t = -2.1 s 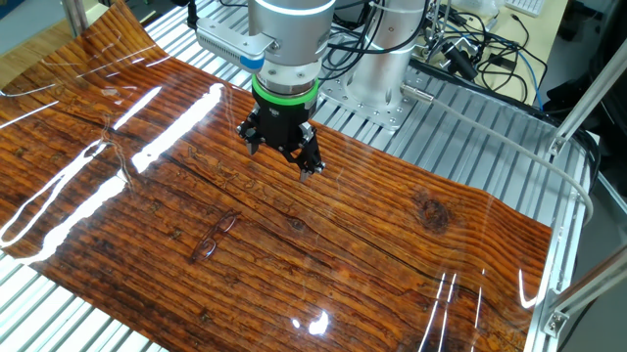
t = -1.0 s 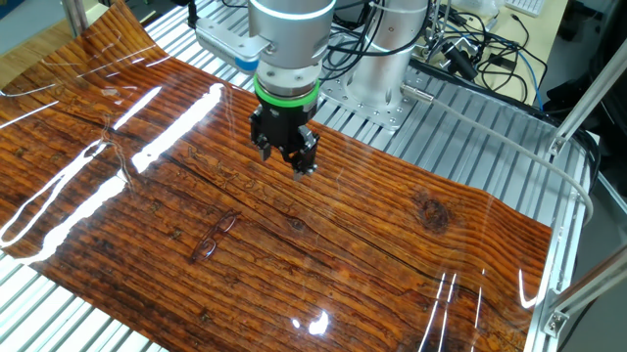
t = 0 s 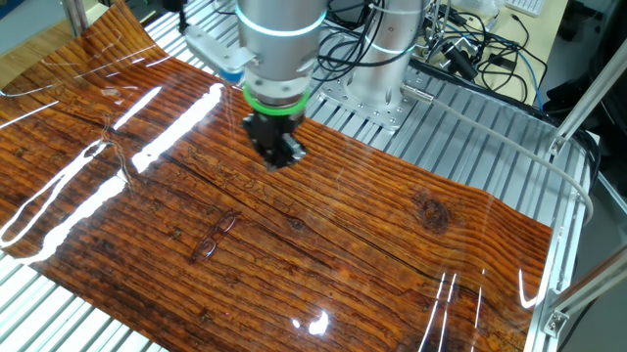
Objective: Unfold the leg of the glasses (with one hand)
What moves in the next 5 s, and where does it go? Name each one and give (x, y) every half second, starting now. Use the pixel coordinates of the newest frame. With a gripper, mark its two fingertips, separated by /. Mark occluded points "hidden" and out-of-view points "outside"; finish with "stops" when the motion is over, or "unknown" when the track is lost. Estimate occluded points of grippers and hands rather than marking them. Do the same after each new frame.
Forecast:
gripper: (270, 167)/(270, 167) (250, 175)/(250, 175) (230, 198)/(230, 198) (217, 206)/(217, 206) (214, 216)/(214, 216) (218, 225)/(218, 225) (219, 221)/(219, 221) (218, 223)/(218, 223) (219, 223)/(219, 223) (219, 225)/(217, 224) (213, 235)/(213, 235)

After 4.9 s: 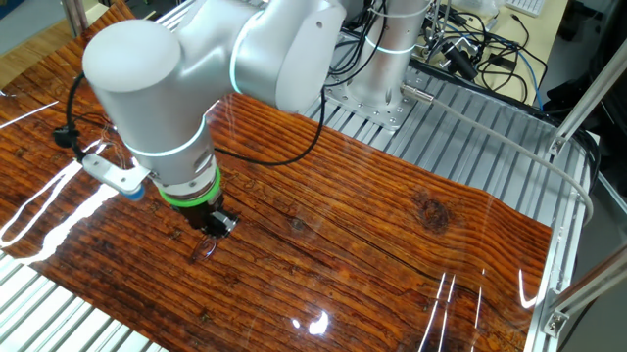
red-framed glasses: (215, 236) (215, 236) (215, 237) (215, 237) (215, 238) (215, 238) (218, 238) (218, 238) (217, 232) (214, 222) (212, 215)
gripper: (213, 235)/(213, 235) (206, 239)/(206, 239) (206, 239)/(206, 239) (210, 244)/(201, 239) (211, 243)/(202, 238) (212, 243)/(204, 238) (209, 240)/(208, 240) (208, 237)/(207, 237) (207, 223)/(206, 223) (207, 206)/(207, 205) (208, 195)/(208, 195)

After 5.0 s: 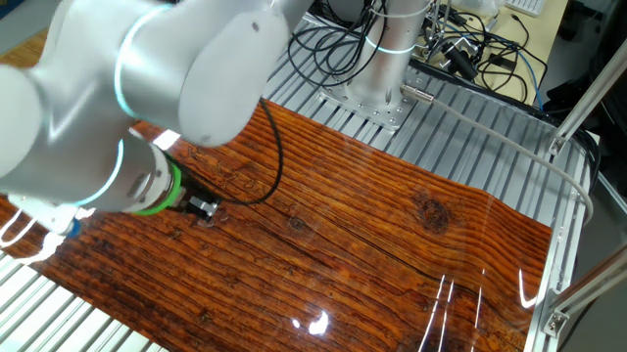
red-framed glasses: (212, 215) (218, 193) (220, 193) (225, 190) (225, 197) (231, 197) (235, 197) (228, 231) (223, 252) stops
gripper: (210, 197)/(209, 196) (208, 188)/(208, 188) (225, 171)/(224, 171) (215, 182)/(214, 182) (221, 182)/(220, 182) (226, 180)/(226, 180) (233, 185)/(232, 185) (238, 187)/(230, 182) (240, 189)/(231, 183) (239, 210)/(230, 205) (234, 220)/(225, 215)

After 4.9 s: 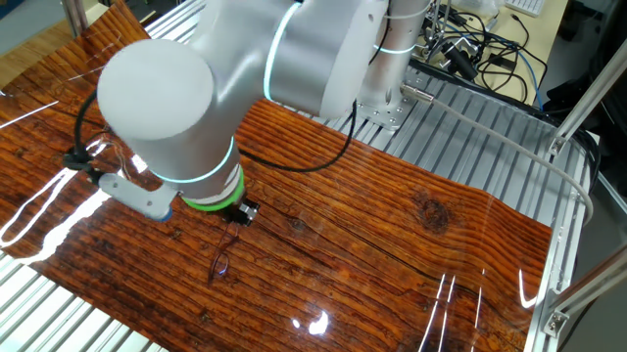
gripper: (235, 216)/(226, 212) (232, 230)/(223, 225) (228, 237)/(219, 233) (227, 237)/(218, 233) (226, 239)/(217, 235) (228, 238)/(219, 234) (227, 237)/(221, 235) (224, 233)/(223, 232) (224, 223)/(223, 223) (226, 222)/(226, 222) (230, 226)/(229, 225)

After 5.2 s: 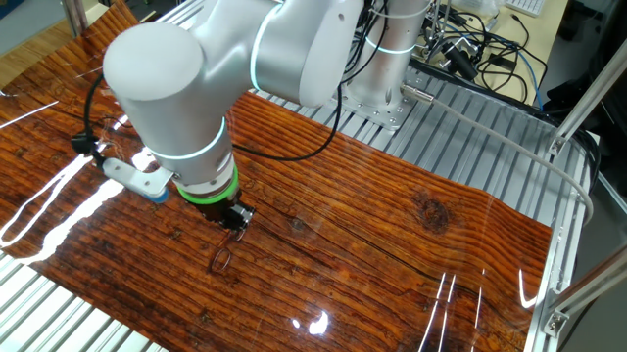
red-framed glasses: (227, 245) (227, 245) (227, 246) (226, 243) (226, 240) (229, 231) (235, 217) (241, 204) (243, 201) (245, 207) (244, 216)
gripper: (234, 227)/(227, 223) (229, 236)/(220, 232) (228, 241)/(219, 237) (223, 241)/(222, 240) (223, 233)/(222, 232) (223, 214)/(222, 214) (225, 194)/(225, 194) (229, 189)/(229, 189) (232, 191)/(231, 191) (236, 193)/(235, 193) (235, 196)/(235, 196)

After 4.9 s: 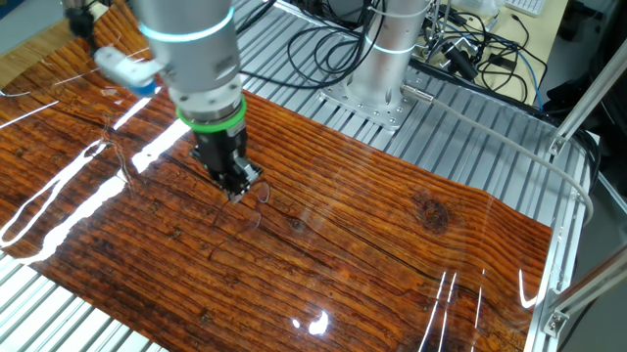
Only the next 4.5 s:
red-framed glasses: (244, 215) (246, 221) (245, 226) (250, 229) (255, 237) (267, 237) (308, 238) (310, 242) stops
gripper: (235, 196)/(235, 196) (234, 205)/(234, 205) (236, 207)/(235, 207) (243, 212)/(243, 212) (248, 224)/(248, 224) (263, 226)/(263, 225) (275, 227)/(269, 220) (274, 235)/(268, 228) (248, 232)/(248, 232) (230, 219)/(230, 219)

